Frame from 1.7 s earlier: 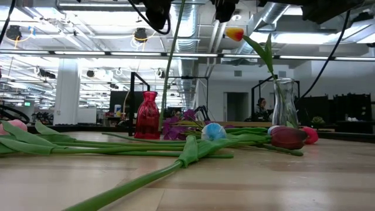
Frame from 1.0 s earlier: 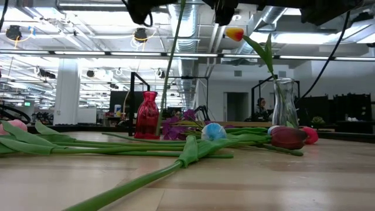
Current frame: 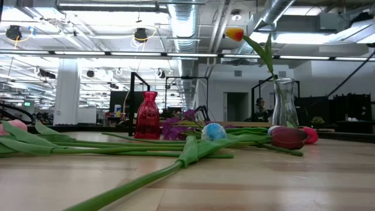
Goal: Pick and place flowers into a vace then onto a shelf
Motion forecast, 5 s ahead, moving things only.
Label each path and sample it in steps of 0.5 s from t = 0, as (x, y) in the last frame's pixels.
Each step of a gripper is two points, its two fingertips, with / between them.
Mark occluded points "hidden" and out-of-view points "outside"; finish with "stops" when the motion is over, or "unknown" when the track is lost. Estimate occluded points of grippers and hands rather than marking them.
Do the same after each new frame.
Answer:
black tulip: hidden (282, 18) (283, 20) (284, 25) (286, 30) (285, 42) (284, 50) (285, 54) (280, 59) (271, 65) (270, 66)
robot's right gripper: outside outside outside outside outside outside (276, 8)/(278, 11) (278, 13)/(280, 17) (284, 23)/(285, 29) (296, 34)/(295, 41) (316, 49)/(307, 58)

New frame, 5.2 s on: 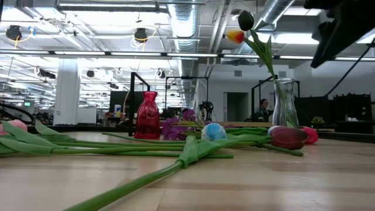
dark red tulip: (216, 139) (216, 139) (216, 139) (216, 139) (216, 139) (216, 139) (216, 139) (216, 139) (212, 136) (205, 134) (183, 112)
robot's right gripper: (324, 60)/(314, 67) (320, 91)/(309, 93) (303, 112)/(290, 110) (278, 109)/(267, 107) (272, 144)/(262, 134) (267, 147)/(260, 140) (268, 147)/(264, 142) (268, 147)/(263, 142) (264, 129)/(259, 126) (263, 129)/(261, 127) (246, 97)/(246, 96)

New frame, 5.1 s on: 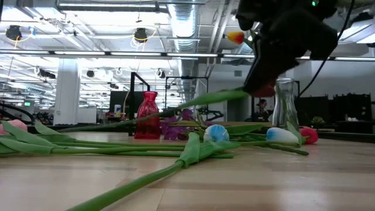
dark red tulip: (179, 107) (179, 67) (158, 26) (146, 18) (146, 12) (146, 12) (147, 13) (149, 16) (150, 19) hidden hidden
robot's left gripper: outside outside (154, 15)/outside (162, 29)/(158, 10) (158, 37)/(153, 19) (155, 28)/(154, 27) (155, 28)/(155, 28) (154, 28)/(154, 28) (160, 46)/(160, 46) (161, 31)/(161, 31) outside
robot's right gripper: (245, 91)/(244, 90) (241, 51)/(240, 51) (232, 17)/(231, 17) (234, 10)/(234, 10) (230, 6)/(230, 7) (230, 6)/(229, 7) (232, 8)/(230, 9) (235, 9)/(228, 11) (233, 3)/(224, 6) outside outside

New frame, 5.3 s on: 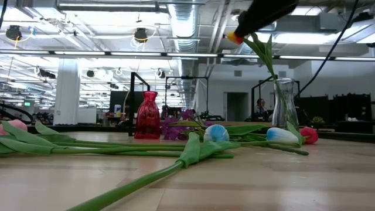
dark red tulip: hidden hidden hidden hidden hidden hidden hidden (186, 15) (230, 13) hidden hidden
robot's right gripper: (242, 26)/(235, 37) outside outside outside outside outside outside outside outside outside outside

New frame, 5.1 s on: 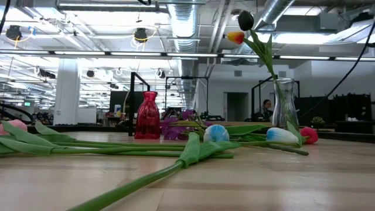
dark red tulip: hidden (302, 21) (298, 26) (295, 28) (296, 33) (293, 40) (285, 51) (274, 60) (269, 63) stops
robot's right gripper: outside outside outside outside outside outside outside outside outside outside/(325, 9) (322, 12)/(315, 21)

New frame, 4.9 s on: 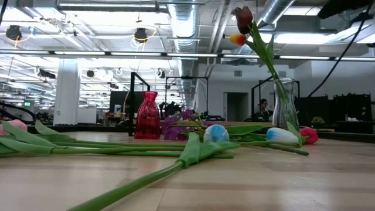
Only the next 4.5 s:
light pink tulip: (85, 141) (85, 141) (85, 141) (85, 141) (85, 141) (85, 141) (89, 141) (100, 141) (102, 136) (125, 83)
blue and white tulip: (176, 165) (176, 165) (176, 165) (176, 165) (176, 165) (164, 164) (153, 162) (144, 157) (145, 159) (150, 162)
robot's right gripper: (331, 5)/(321, 16) (271, 15)/(268, 27) outside/(213, 11) (174, 48)/(179, 55) (158, 103)/(163, 106) (163, 131)/(167, 131) (162, 149)/(166, 147) (164, 150)/(166, 149) (161, 146)/(162, 146) (160, 93)/(160, 93)

